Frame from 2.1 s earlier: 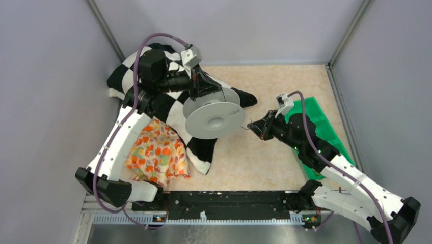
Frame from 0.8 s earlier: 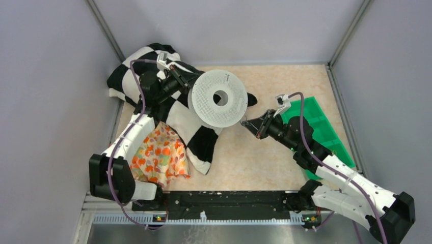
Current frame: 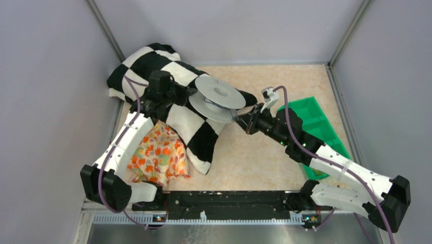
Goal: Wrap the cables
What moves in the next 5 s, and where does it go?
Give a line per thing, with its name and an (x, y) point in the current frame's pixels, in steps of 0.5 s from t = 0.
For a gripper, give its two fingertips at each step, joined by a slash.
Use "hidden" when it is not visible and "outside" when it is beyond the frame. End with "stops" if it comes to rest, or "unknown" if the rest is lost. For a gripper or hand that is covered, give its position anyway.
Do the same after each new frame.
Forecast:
white cable spool: (217, 99) (219, 102) (218, 113) (207, 128) (214, 113) (221, 98) (221, 96) (218, 96) (227, 104) (232, 112) (228, 119)
thin dark blue cable: (221, 107) (235, 113) (253, 107) (255, 106) (257, 98) (246, 108) (229, 107) (222, 105) (227, 109) (228, 112) (223, 112)
robot's left gripper: (195, 90)/(195, 90) (198, 89)/(198, 89) (217, 83)/(217, 83) (211, 102)/(211, 102) (212, 87)/(212, 87) (206, 78)/(206, 78) (200, 87)/(200, 87) (195, 87)/(195, 87) (213, 86)/(213, 86) (224, 89)/(224, 89) (229, 93)/(229, 93)
robot's right gripper: (234, 117)/(234, 117) (245, 119)/(245, 119) (273, 110)/(273, 110) (291, 100)/(291, 101) (283, 101)/(283, 101) (256, 117)/(256, 117) (244, 125)/(245, 125) (248, 126)/(248, 125) (234, 116)/(234, 116) (228, 109)/(228, 109) (227, 107)/(228, 106)

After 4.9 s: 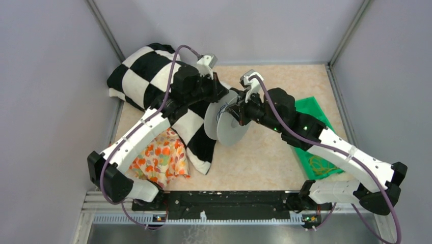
white cable spool: (228, 118) (225, 128) (226, 133) (234, 146) (241, 153) (245, 151) (237, 151) (231, 154) stops
thin dark blue cable: (223, 112) (223, 117) (228, 120) hidden hidden hidden hidden hidden hidden hidden hidden
robot's left gripper: (228, 91)/(228, 91) (233, 101)/(233, 101) (238, 106)/(238, 106) (248, 121)/(248, 121) (260, 132)/(260, 132) (265, 132)/(265, 132) (271, 122)/(272, 124) (275, 108)/(277, 111) (243, 99)/(250, 102) (207, 150)/(218, 150) (206, 158)/(219, 158)
robot's right gripper: (227, 107)/(227, 107) (233, 107)/(233, 106) (236, 121)/(236, 120) (246, 148)/(246, 148) (254, 157)/(254, 157) (258, 156)/(258, 156) (257, 155)/(257, 155) (257, 155)/(257, 155) (257, 157)/(257, 157) stops

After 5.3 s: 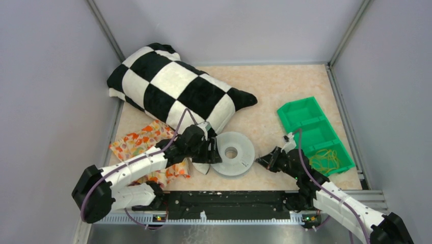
white cable spool: (231, 154) (237, 153) (243, 152) (244, 152) (243, 151) (243, 149) (244, 148) (245, 146) stops
robot's left gripper: (208, 161)/(221, 161) (216, 163)/(228, 164) (222, 162)/(234, 164) (222, 162)/(234, 164) (222, 162)/(234, 164) (222, 161)/(235, 164) (223, 160)/(235, 163) (227, 159)/(239, 162) (231, 155)/(243, 159) (213, 134)/(228, 138) (190, 123)/(211, 122)
robot's right gripper: (257, 160)/(257, 160) (256, 161)/(256, 161) (257, 164)/(257, 164) (257, 163)/(258, 164) (257, 163)/(259, 164) (258, 162)/(262, 164) (262, 163)/(265, 165) (268, 156)/(274, 159) (273, 145)/(283, 151) (272, 109)/(294, 114) (277, 114)/(300, 119)

